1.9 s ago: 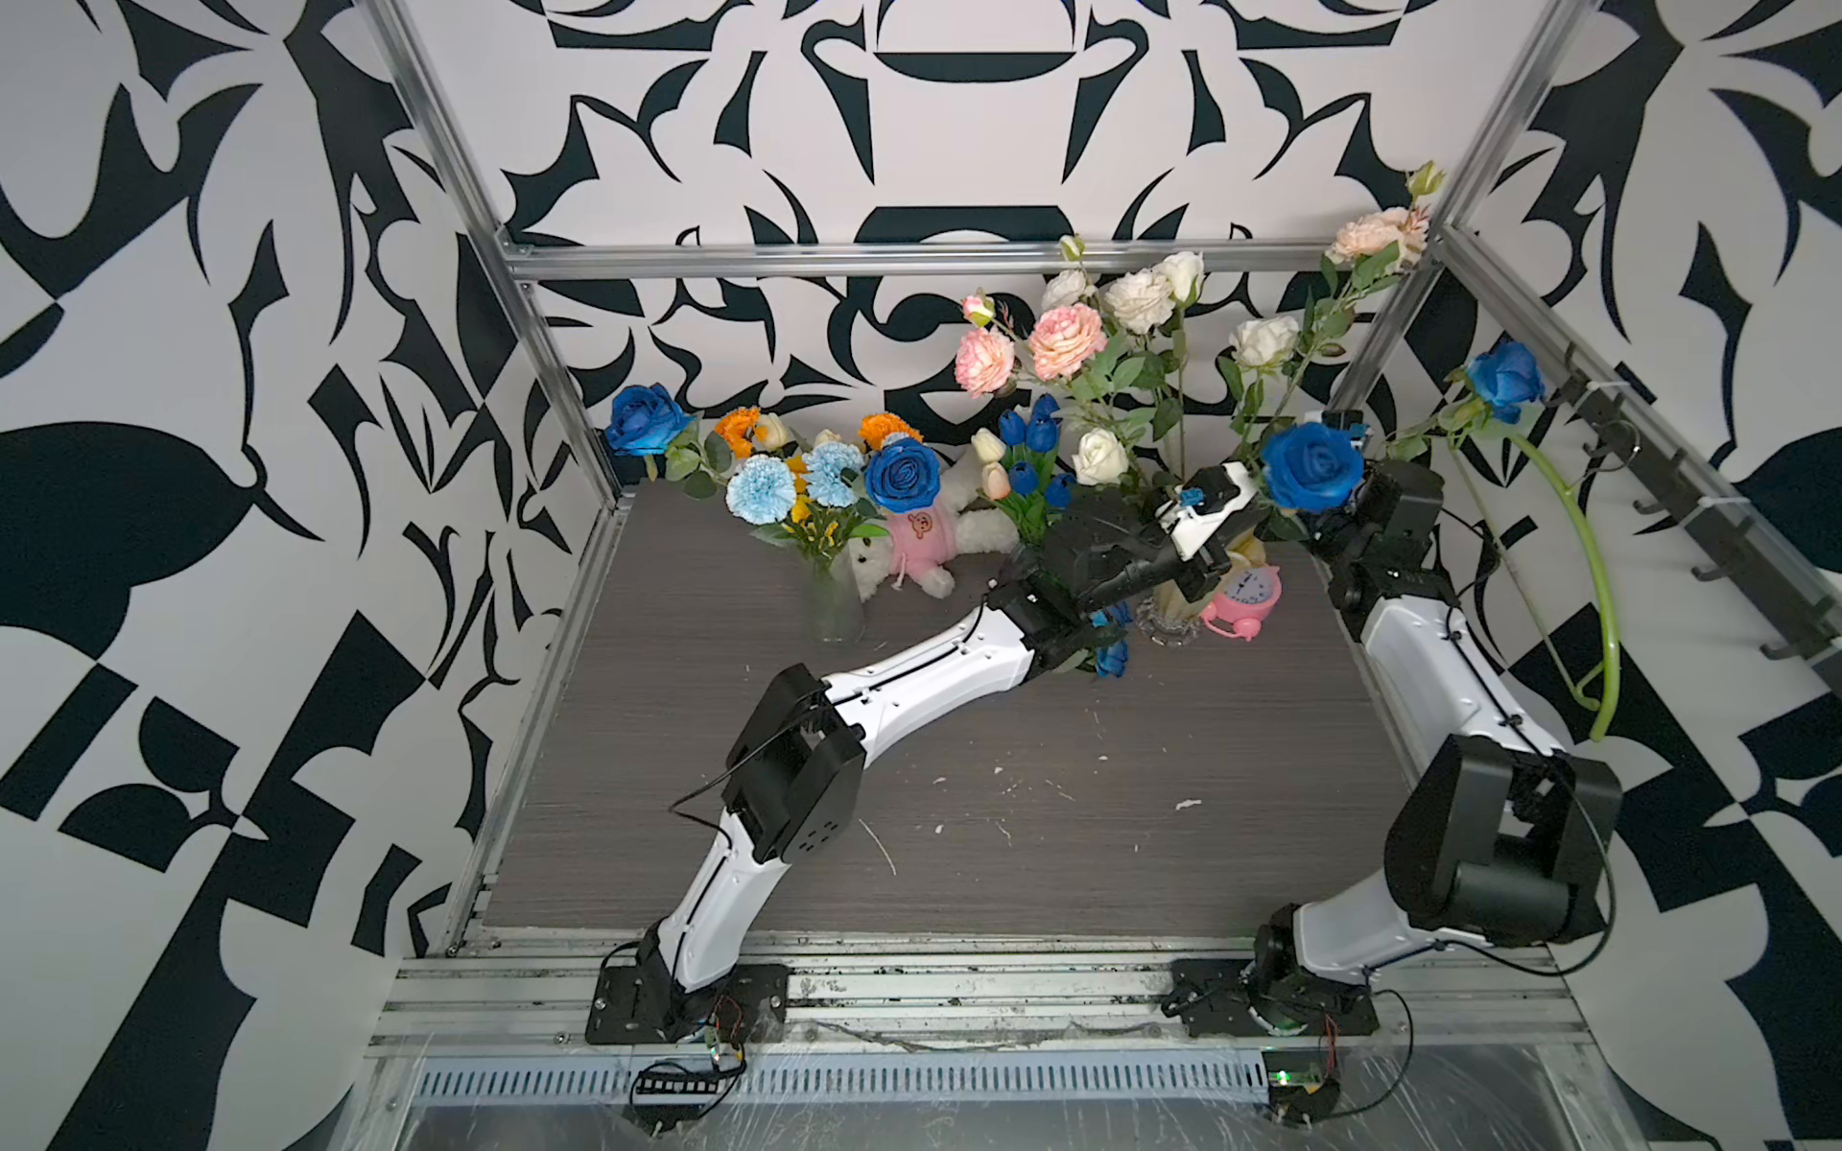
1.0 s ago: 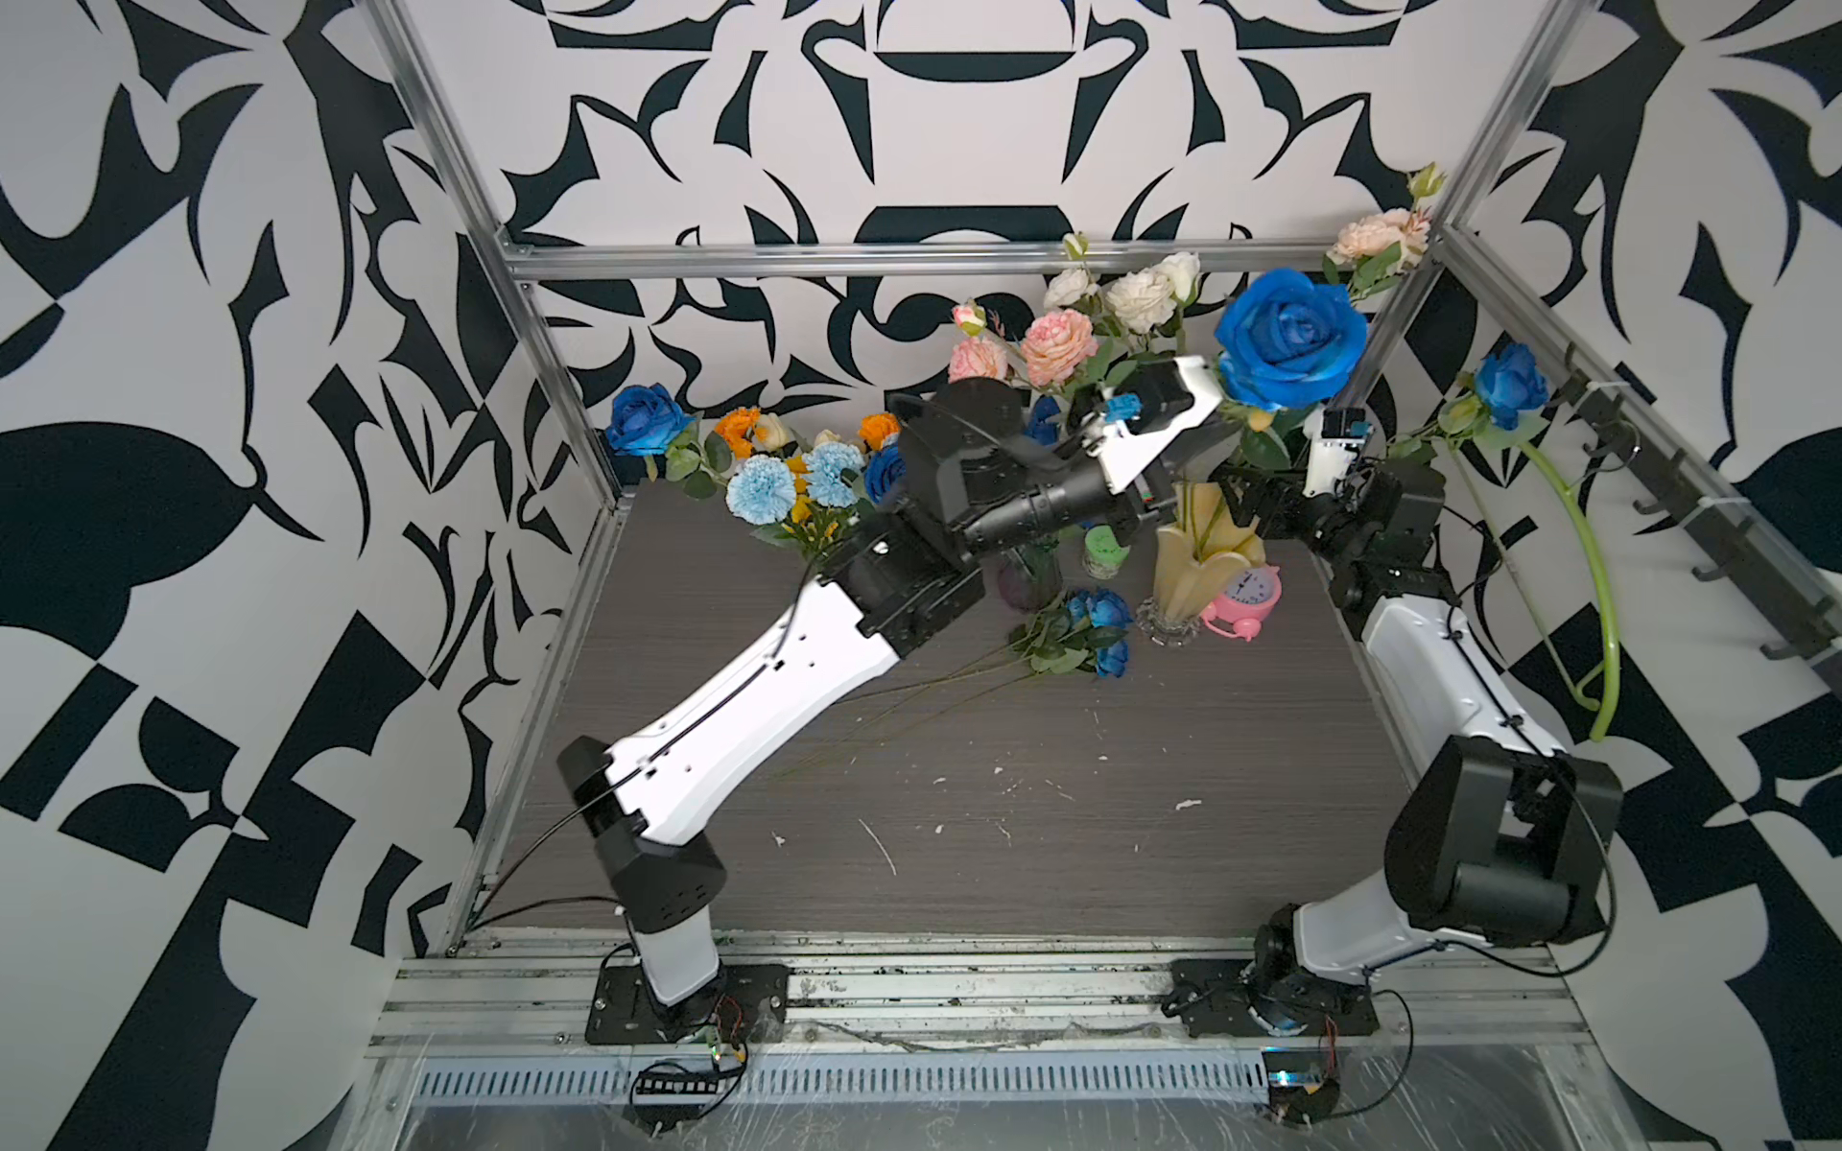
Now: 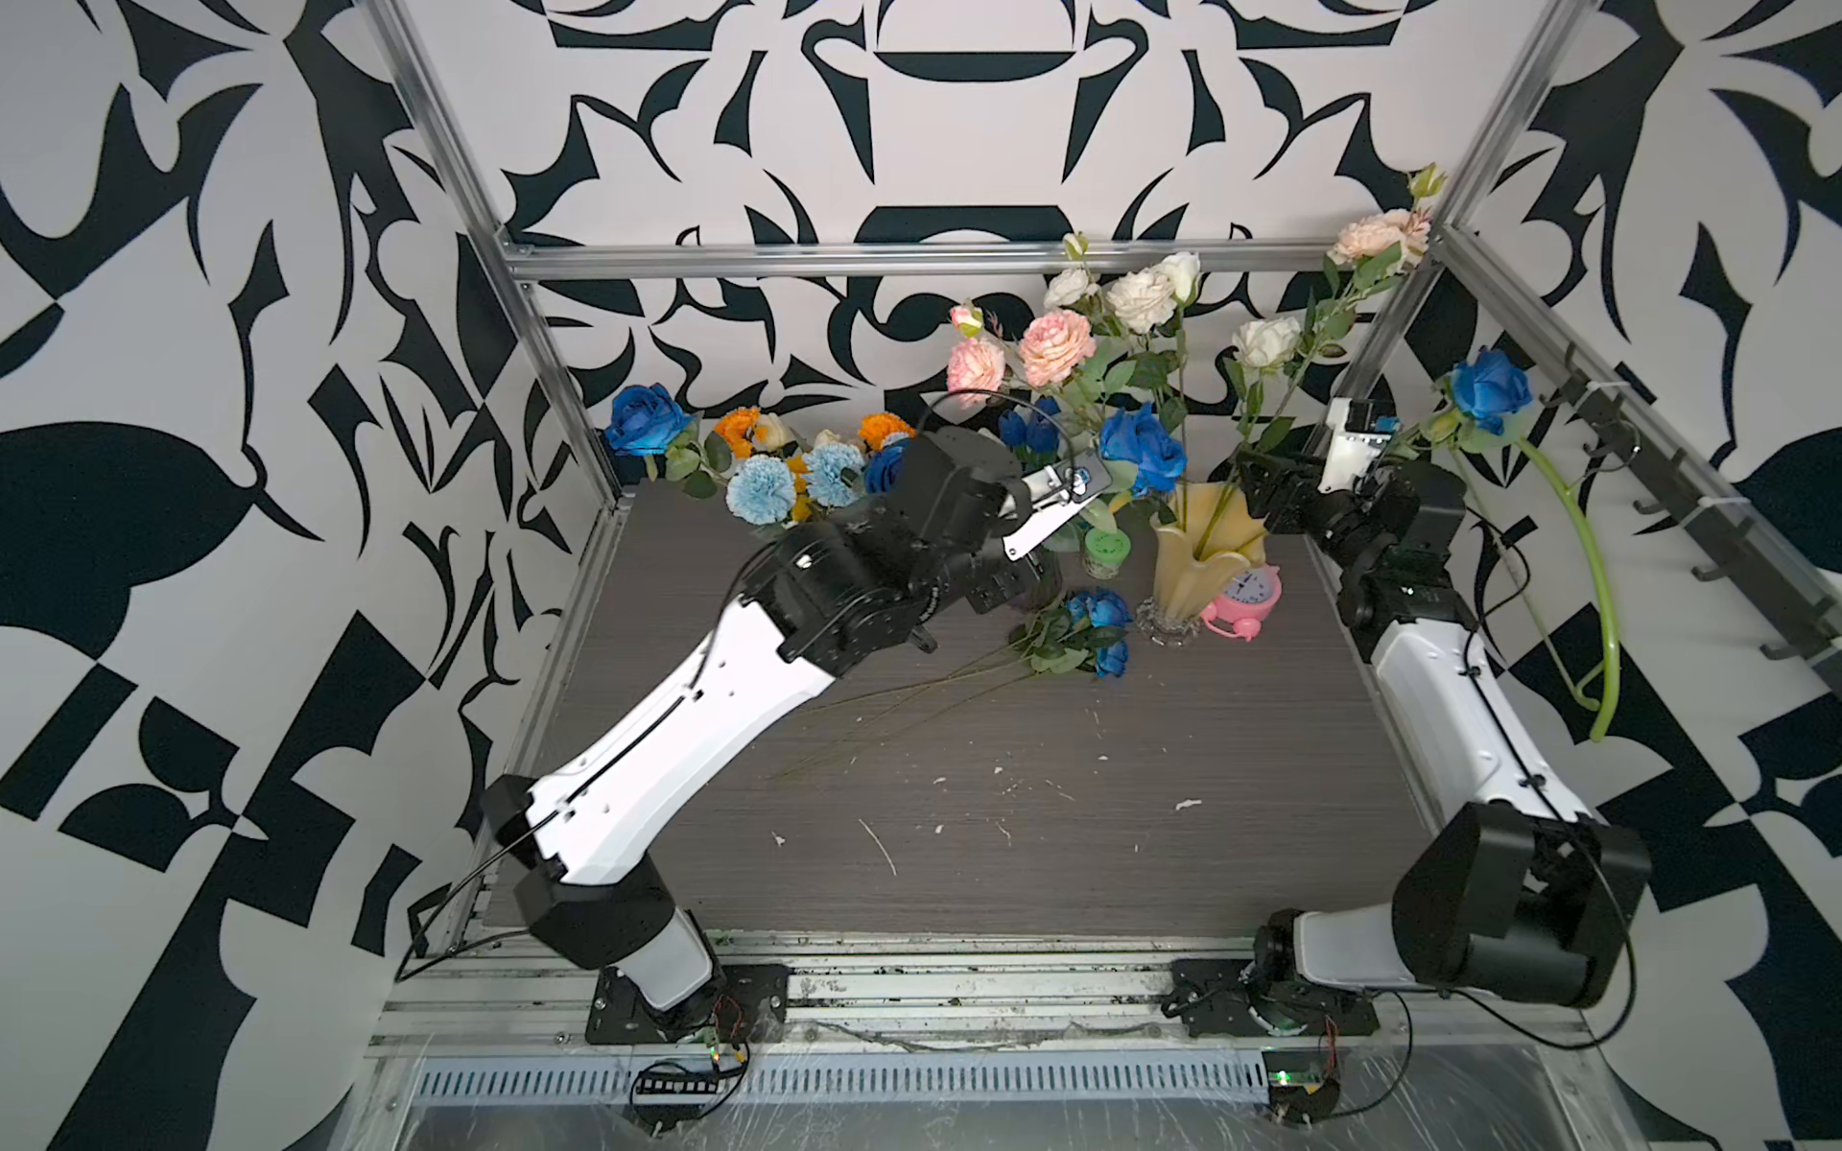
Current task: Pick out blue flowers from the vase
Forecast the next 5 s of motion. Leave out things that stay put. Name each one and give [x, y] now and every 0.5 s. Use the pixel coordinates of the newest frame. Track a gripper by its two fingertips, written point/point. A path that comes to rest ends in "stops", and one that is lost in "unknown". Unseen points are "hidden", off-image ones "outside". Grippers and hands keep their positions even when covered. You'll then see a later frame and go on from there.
blue rose: [1128, 481] [1097, 601] [1085, 665] [1080, 710] [1076, 737] stops
blue rose: [1439, 420] [1487, 439] [1505, 430] [1537, 402] [1586, 382] [1638, 380] [1613, 409] [1569, 415] [1500, 399] [1423, 408] [1315, 518]
robot's left gripper: [1027, 512]/[1028, 513] [1014, 623]/[1014, 623] [1025, 621]/[1032, 639] [1039, 606]/[1053, 633] [1109, 527]/[1133, 569] [1234, 478]/[1260, 538] [1283, 488]/[1298, 532] [1297, 514]/[1300, 522] [1280, 513]/[1280, 514] [1212, 487]/[1212, 488] [1141, 573]/[1141, 574]
robot's right gripper: [1241, 467]/[1280, 468] [1273, 461]/[1304, 465] [1251, 463]/[1284, 464] [1268, 450]/[1307, 450] [1319, 412]/[1366, 411] [1333, 423]/[1382, 420] [1304, 445]/[1349, 442] [1271, 456]/[1312, 453] [1251, 467]/[1299, 462] [1210, 541]/[1292, 527] [1214, 615]/[1295, 609]

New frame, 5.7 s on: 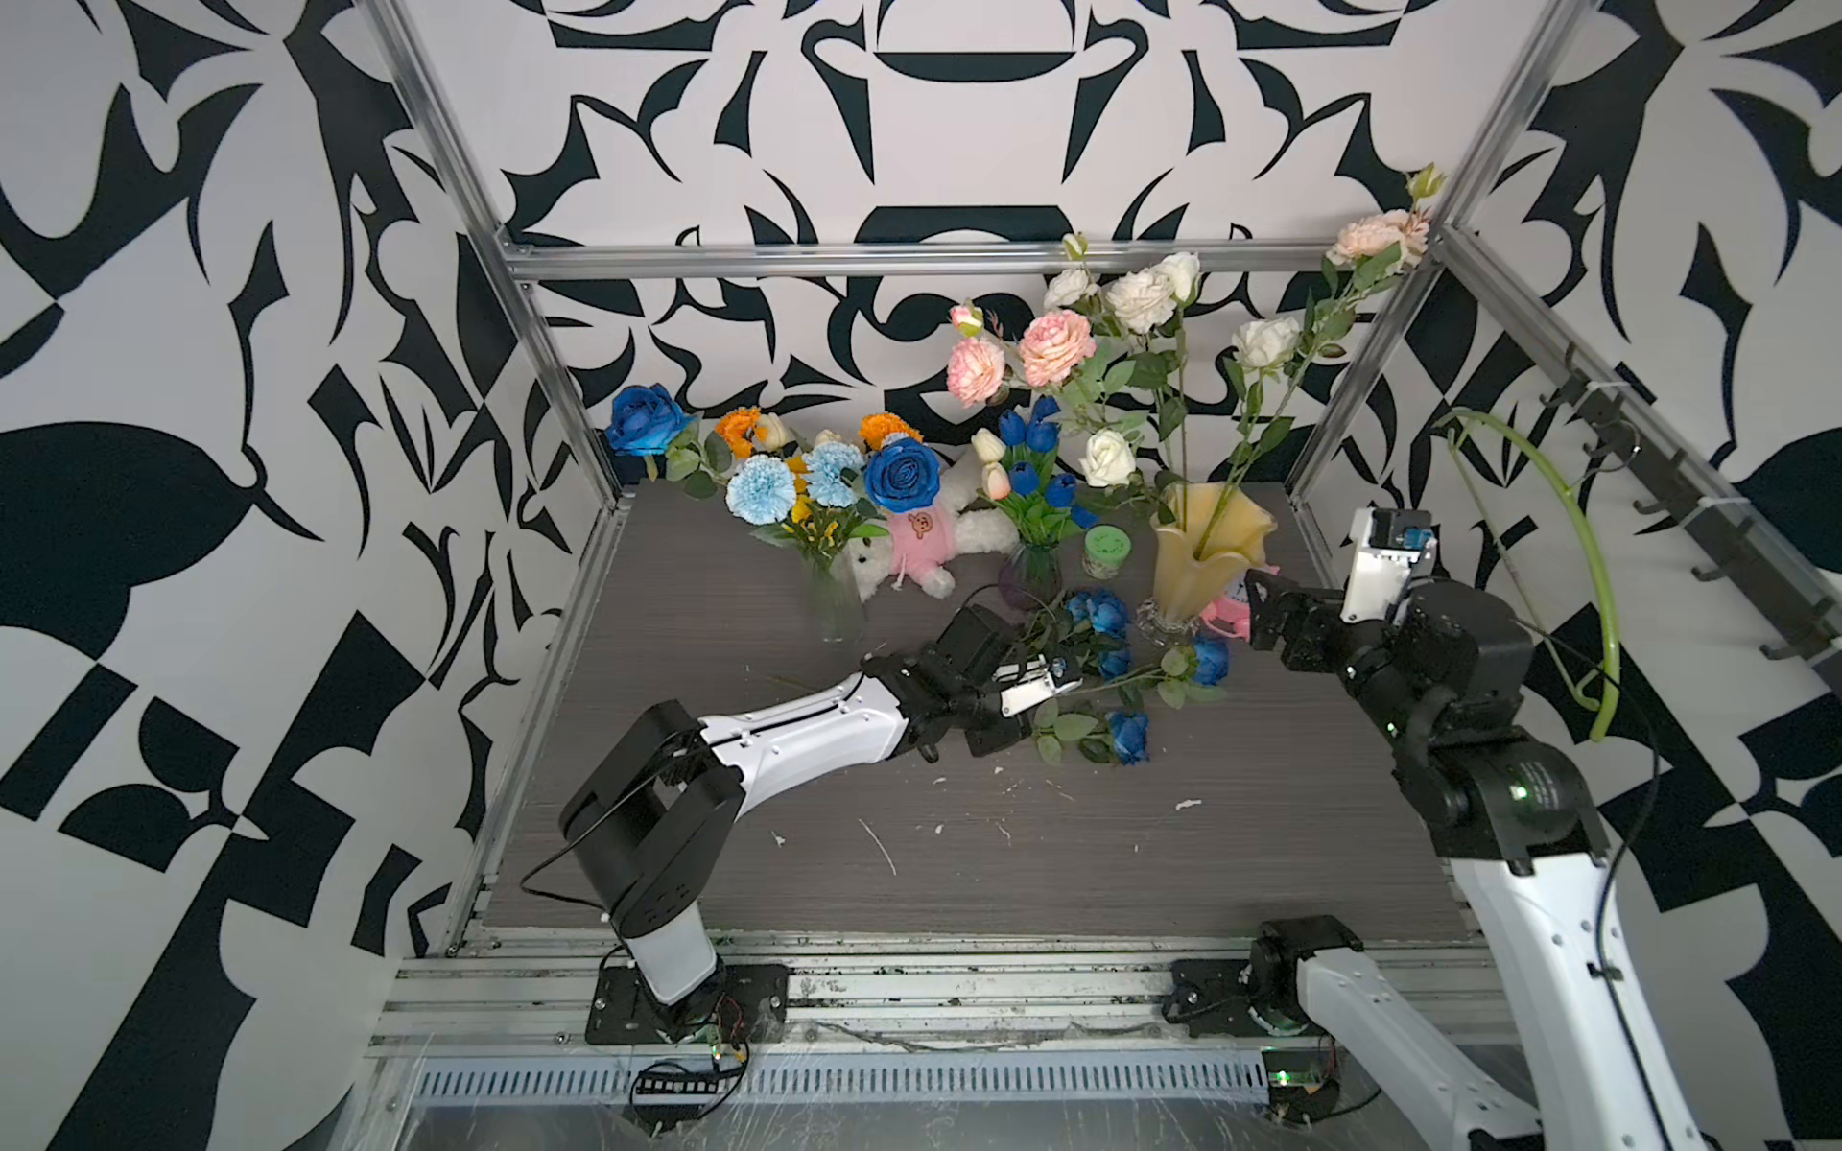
blue rose: [1163, 673] [1082, 662] [1089, 667] [1095, 672] stops
yellow vase: [1200, 555] [1200, 555] [1200, 555] [1200, 555] [1200, 555] [1200, 555] [1191, 558] [1189, 549] [1190, 534] [1194, 511] [1204, 483]
robot's left gripper: [1029, 703]/[1029, 704] [961, 705]/[961, 705] [969, 704]/[969, 705] [974, 697]/[975, 701] [975, 683]/[981, 696] [1029, 609]/[1037, 629] stops
robot's right gripper: [1247, 584]/[1331, 589] [1286, 554]/[1337, 573] [1270, 541]/[1302, 556] [1240, 530]/[1266, 542] [1228, 540]/[1250, 549] [1232, 540]/[1247, 546] [1228, 537]/[1234, 539] [1231, 535]/[1237, 539] [1236, 520]/[1241, 524] [1242, 498]/[1247, 502] [1251, 485]/[1256, 489]

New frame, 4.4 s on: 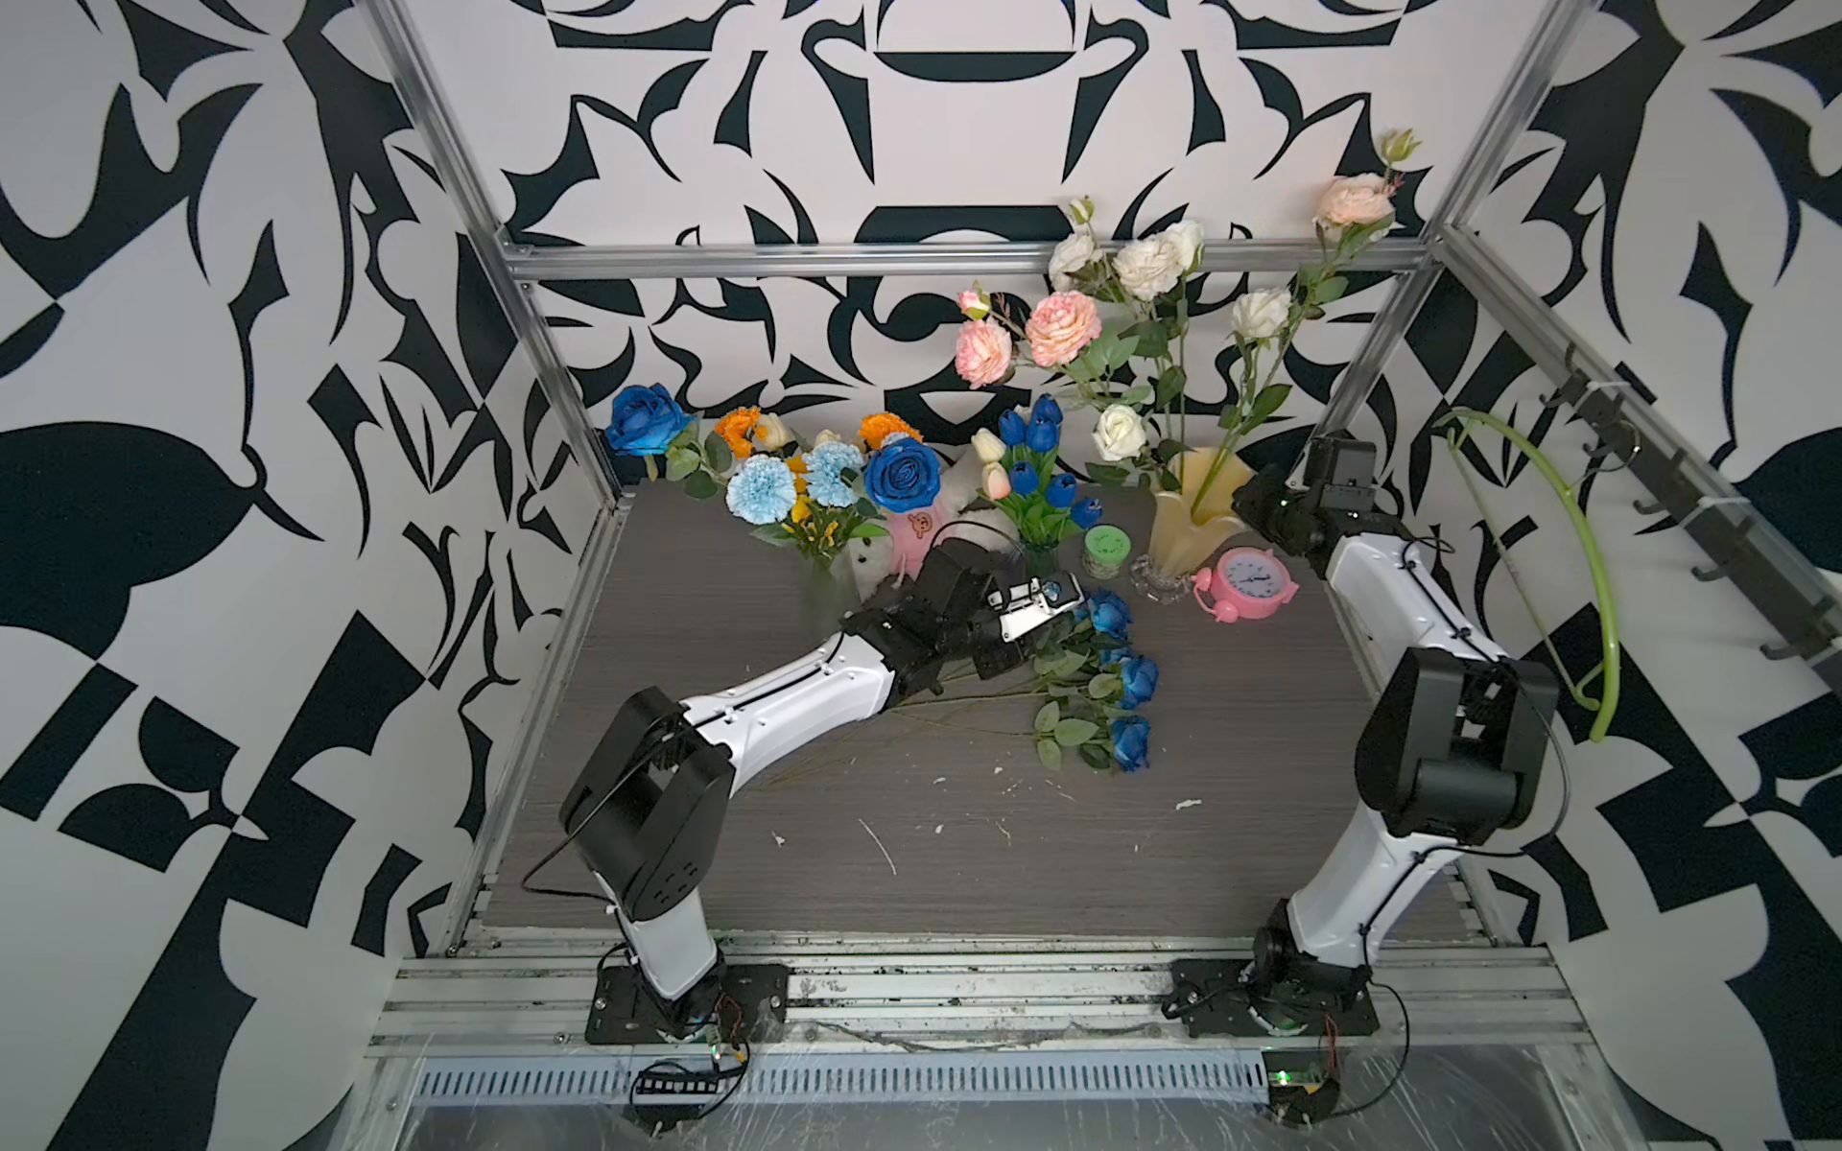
yellow vase: [1192, 521] [1203, 483] [1211, 489] [1220, 492] stops
robot's right gripper: [1241, 508]/[1245, 512] [1251, 484]/[1255, 489] [1258, 489]/[1263, 493] [1267, 496]/[1271, 500] [1271, 497]/[1275, 502] [1270, 496]/[1281, 509] [1264, 485]/[1290, 516] [1263, 481]/[1295, 517] [1260, 471]/[1292, 507] [1261, 472]/[1292, 507] [1260, 508]/[1292, 539]

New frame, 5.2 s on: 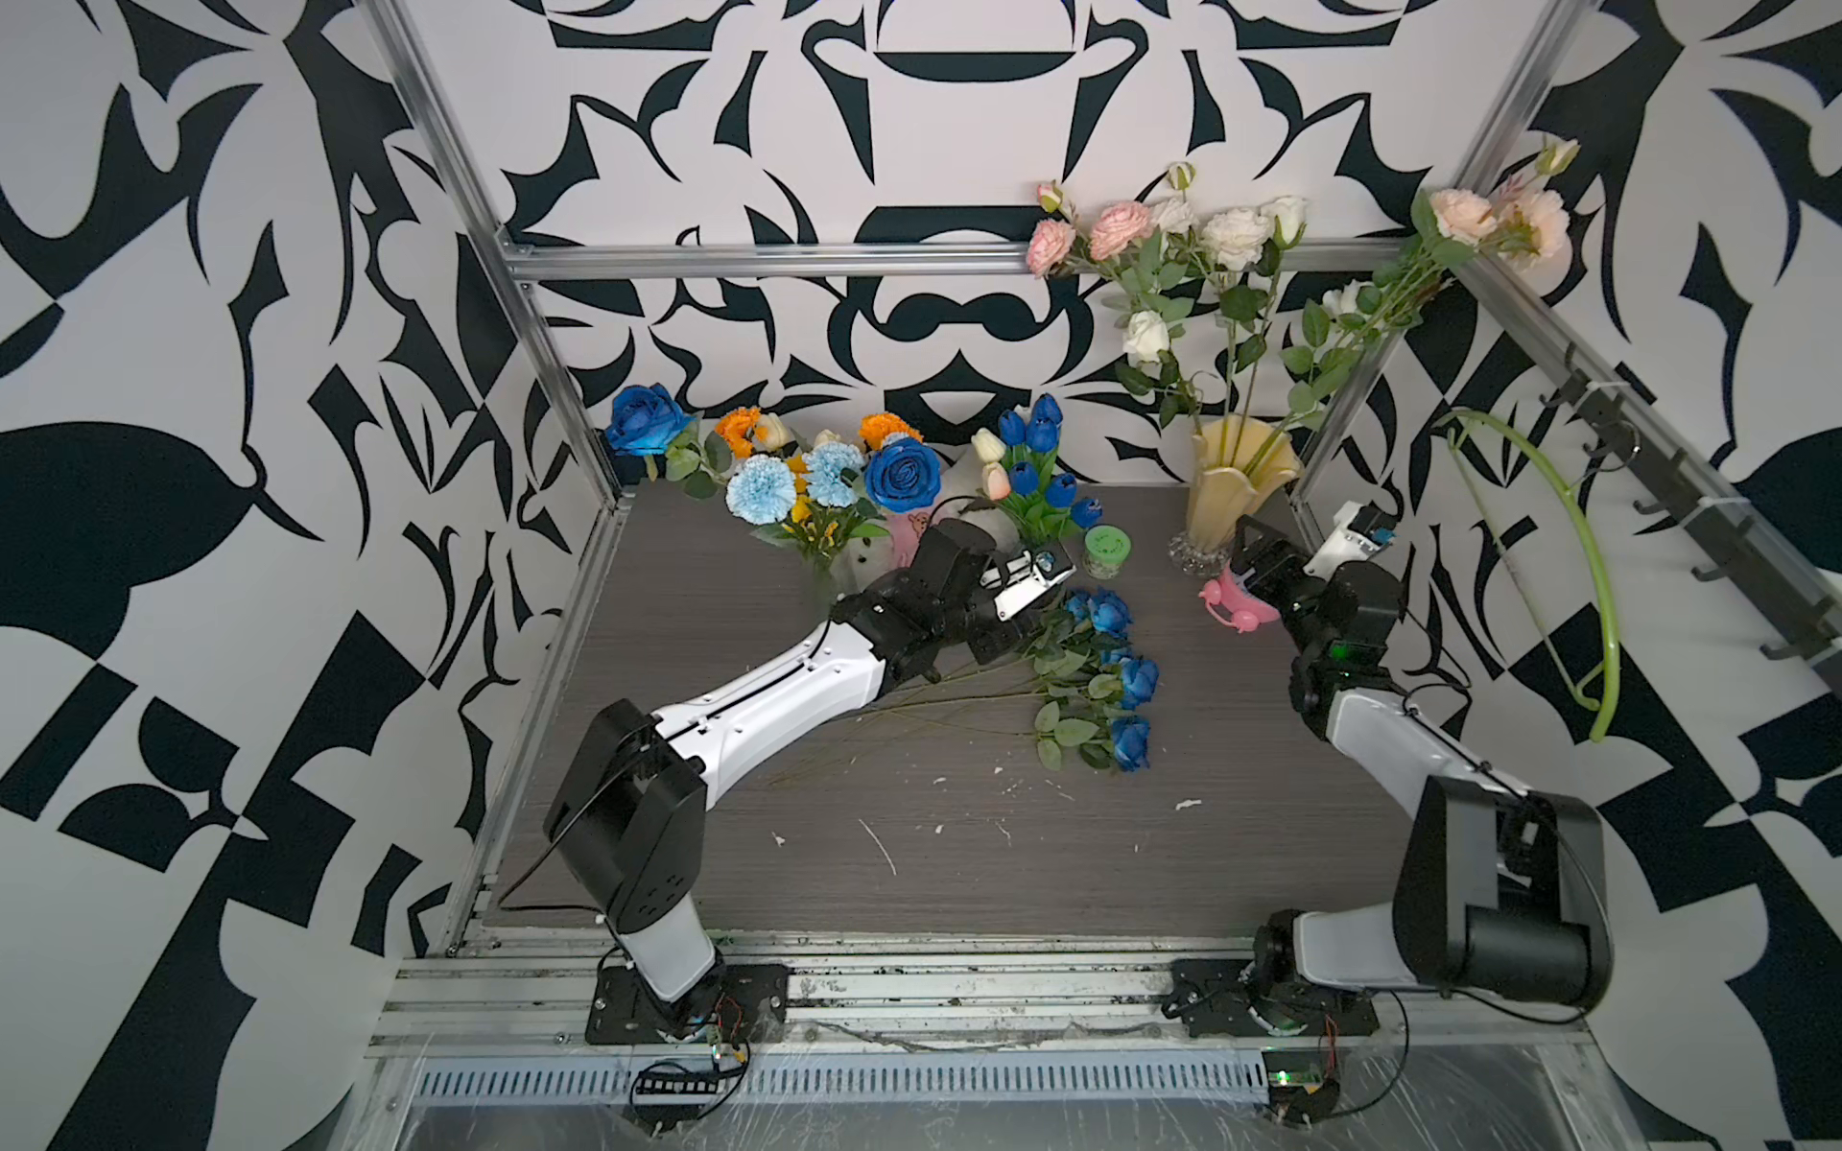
blue tulip: [1065, 529] [1065, 529] [1066, 528] [1067, 524] [1069, 514] [1070, 503] [1128, 455] [1200, 503] [1142, 587] [1091, 642] [1080, 657]
robot's left gripper: [1022, 583]/[1038, 612] [1028, 571]/[1047, 596] [1024, 544]/[1044, 567] [1014, 533]/[1036, 556] [1006, 534]/[1028, 556] stops
robot's right gripper: [1241, 531]/[1279, 556] [1131, 584]/[1167, 584] [1087, 572]/[1115, 566] [1067, 551]/[1091, 545] [1059, 532]/[1074, 529] [1064, 514]/[1064, 514] [1114, 477]/[1114, 477] [1189, 531]/[1189, 531] [1139, 613]/[1139, 613] [1074, 652]/[1074, 652] [1068, 635]/[1082, 668]

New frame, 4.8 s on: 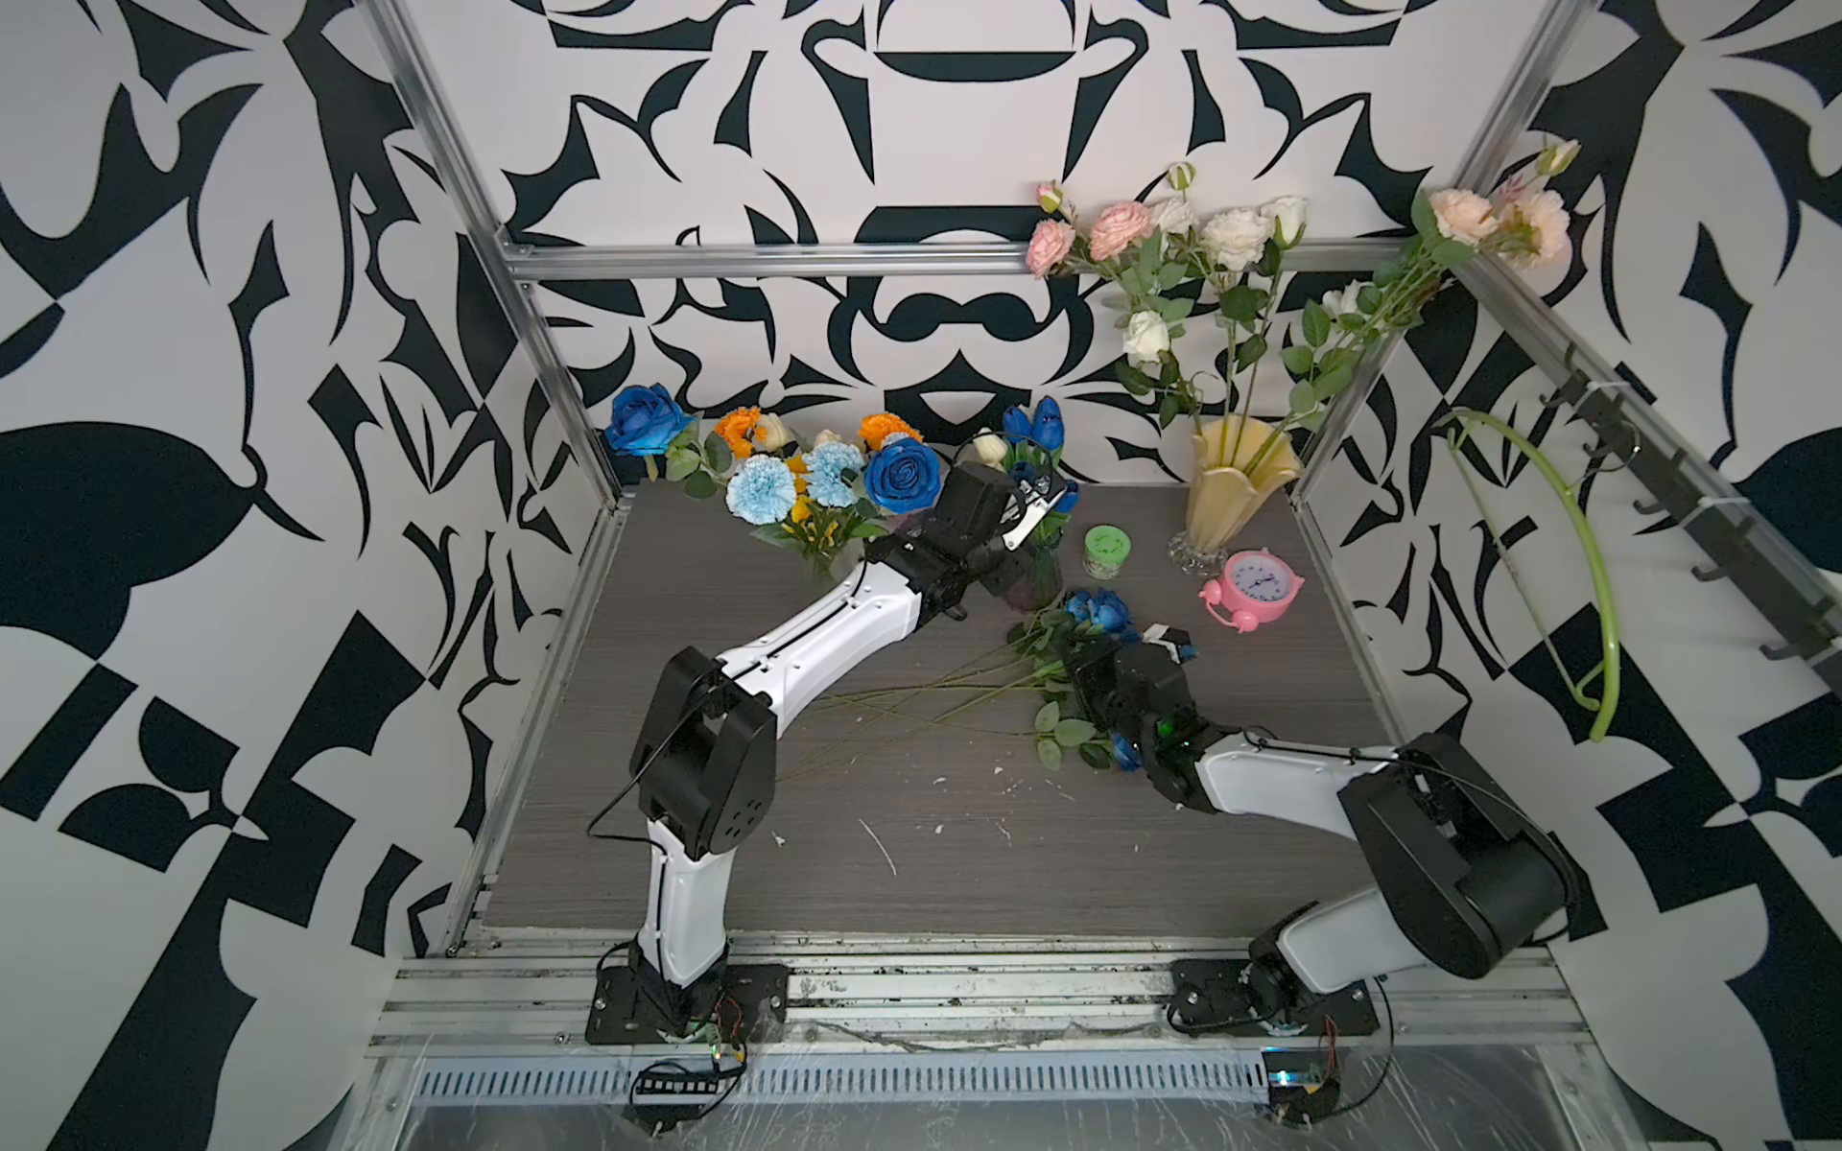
blue tulip: [1050, 515] [1050, 515] [1050, 515] [1050, 514] [1050, 512] [1061, 494] [1090, 470] [1158, 472] [1171, 529] [1111, 592] [1086, 626]
robot's left gripper: [1005, 520]/[1026, 543] [1005, 520]/[1026, 542] [1005, 520]/[1026, 543] [1003, 519]/[1026, 542] [1002, 506]/[1025, 529] [1001, 502]/[1023, 525] [988, 498]/[1012, 520] [991, 483]/[1016, 506] stops
robot's right gripper: [1066, 648]/[1074, 670] [1085, 629]/[1110, 656] [1070, 583]/[1105, 578] [1071, 525]/[1096, 518] [1053, 520]/[1073, 514] [1053, 513]/[1055, 512] [1087, 478]/[1087, 478] [1156, 485]/[1156, 485] [1159, 563]/[1159, 563] [1098, 607]/[1098, 608] [1074, 640]/[1086, 655]

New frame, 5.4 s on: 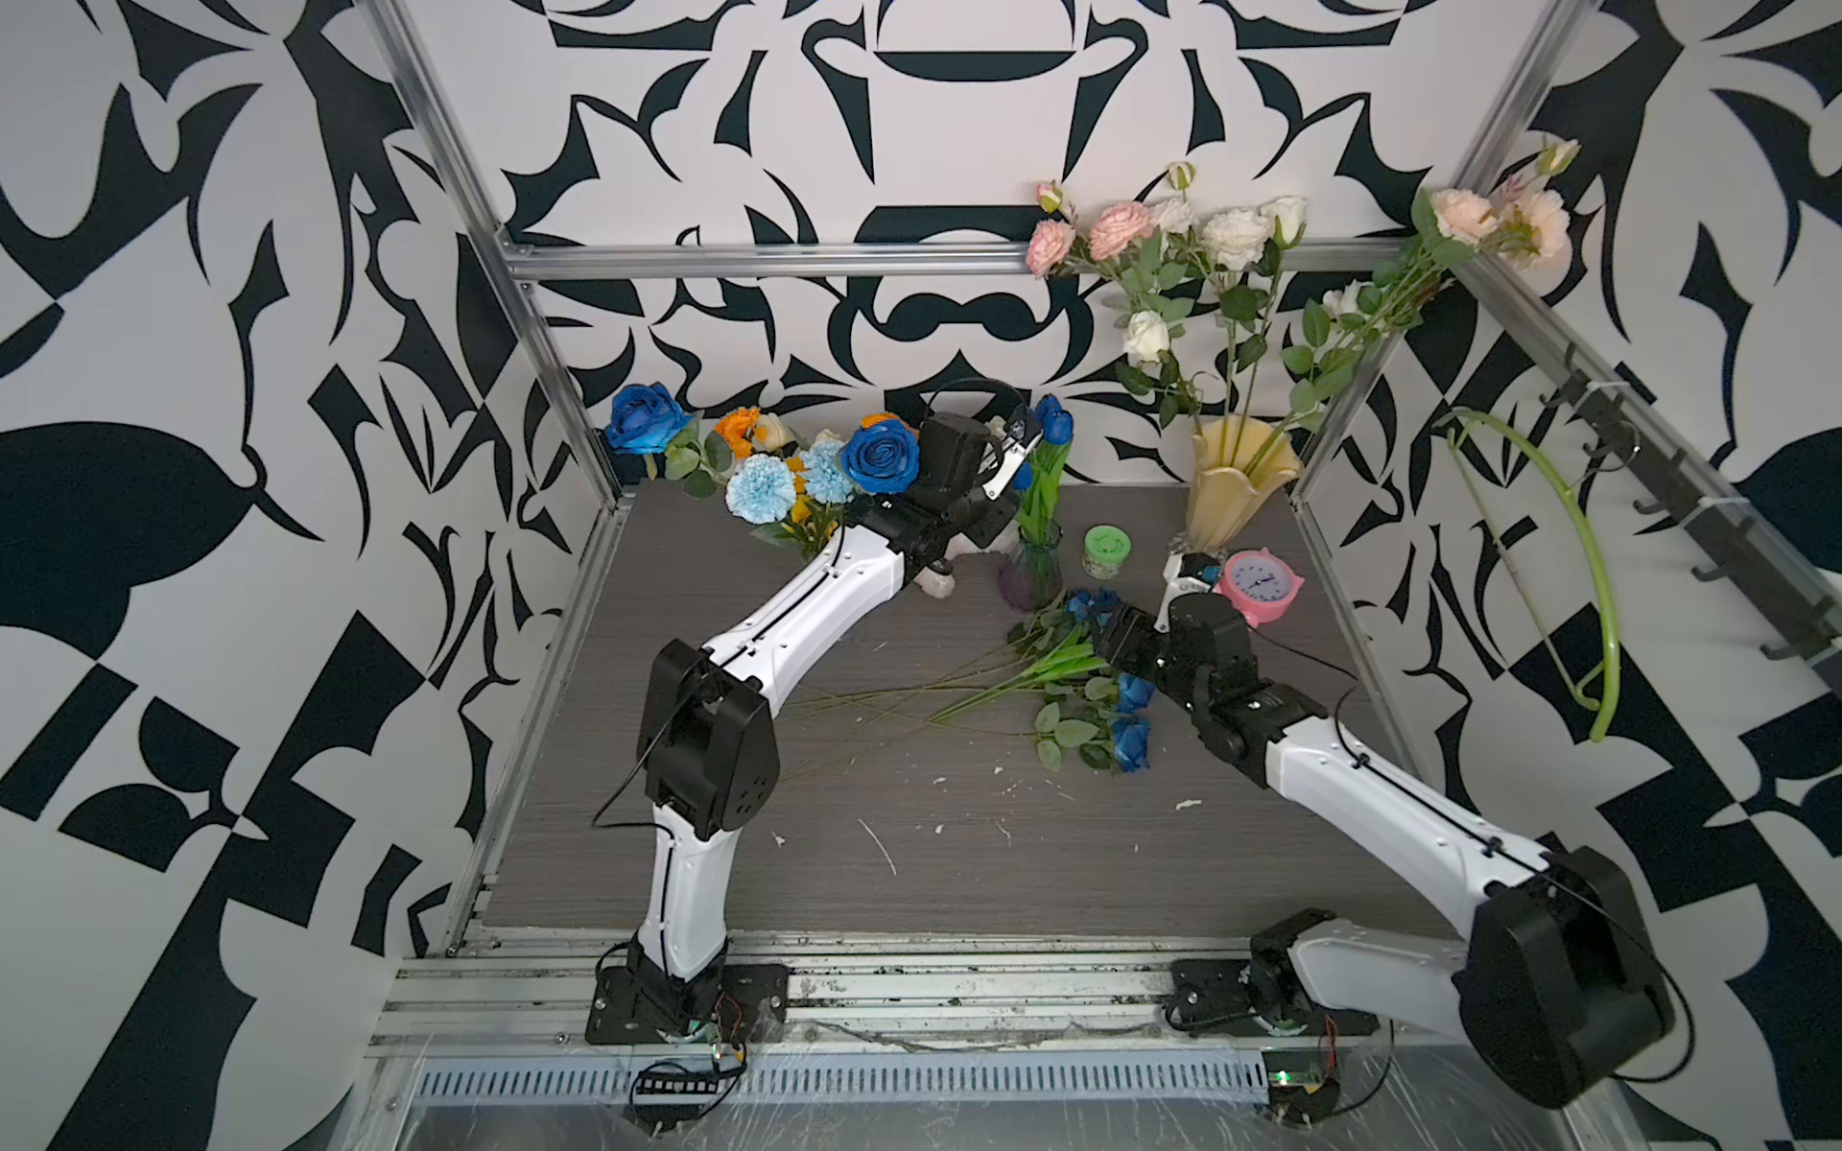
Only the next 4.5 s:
blue tulip: [1030, 506] [1030, 506] [1030, 506] [1030, 506] [1062, 482] [1105, 464] [1163, 487] [1111, 577] [1085, 614] [1065, 642]
robot's right gripper: [1095, 622]/[1130, 637] [1051, 551]/[1085, 544] [1035, 517]/[1061, 510] [1033, 512]/[1043, 509] [1064, 497]/[1064, 497] [1102, 487]/[1102, 487] [1166, 502]/[1166, 502] [1086, 599]/[1086, 599] [1079, 632]/[1079, 632] [1073, 613]/[1091, 637]

